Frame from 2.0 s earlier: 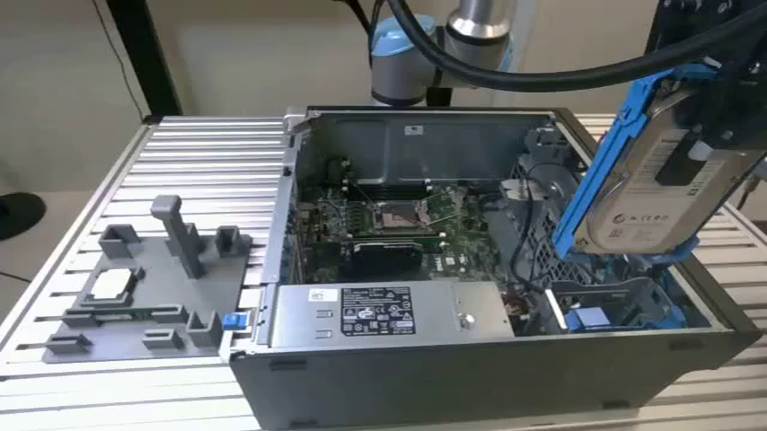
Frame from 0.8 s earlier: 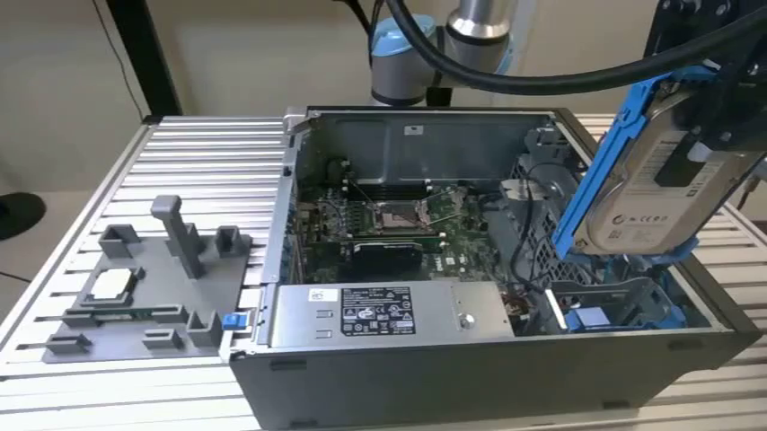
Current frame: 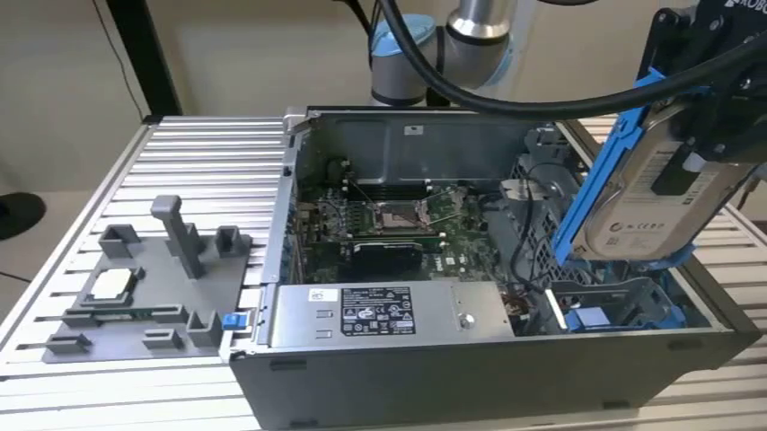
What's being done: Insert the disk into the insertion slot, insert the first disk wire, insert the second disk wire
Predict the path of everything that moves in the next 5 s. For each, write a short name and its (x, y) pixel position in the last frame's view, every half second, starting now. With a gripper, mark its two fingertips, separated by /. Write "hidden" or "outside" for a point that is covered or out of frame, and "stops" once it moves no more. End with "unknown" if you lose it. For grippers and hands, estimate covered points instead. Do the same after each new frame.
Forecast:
hard disk in blue caddy: (663, 180) (666, 184) (669, 189) (671, 195) (671, 198) (671, 198) (672, 198) (672, 201) (672, 205) (670, 209) (667, 211)
gripper: (654, 179)/(654, 179) (658, 184)/(658, 184) (662, 189)/(662, 189) (663, 195)/(663, 195) (662, 198)/(662, 198) (662, 198)/(662, 198) (662, 198)/(662, 198) (665, 199)/(665, 199) (665, 203)/(665, 203) (660, 208)/(660, 208) (655, 210)/(655, 210)

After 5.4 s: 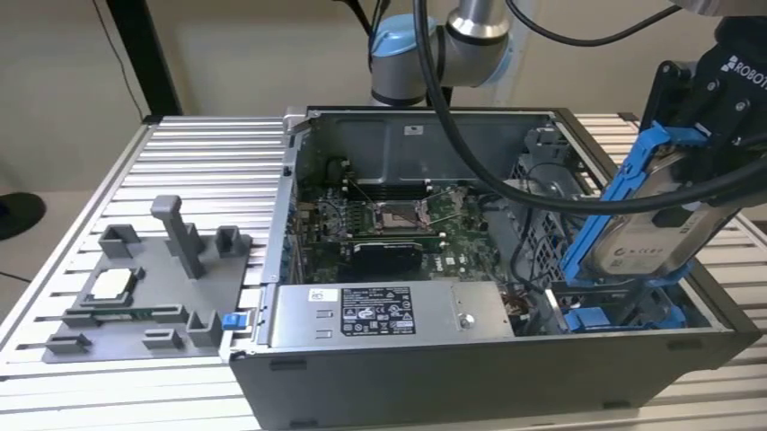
hard disk in blue caddy: (664, 213) (664, 214) (664, 215) (663, 216) (663, 217) (662, 219) (659, 224) (656, 229) (653, 235) stops
gripper: (655, 210)/(655, 210) (656, 211)/(656, 211) (655, 212)/(655, 212) (655, 213)/(655, 213) (654, 214)/(654, 214) (653, 216)/(653, 216) (652, 221)/(652, 221) (650, 225)/(650, 225) (646, 230)/(646, 230) stops

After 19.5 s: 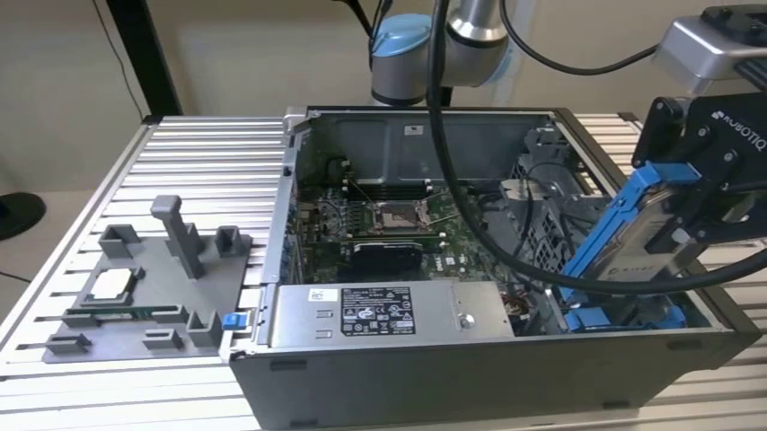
hard disk in blue caddy: (657, 244) (655, 246) (653, 248) (651, 250) (649, 251) stops
gripper: (648, 234)/(648, 234) (647, 236)/(647, 236) (646, 237)/(646, 237) (643, 240)/(643, 240) stops

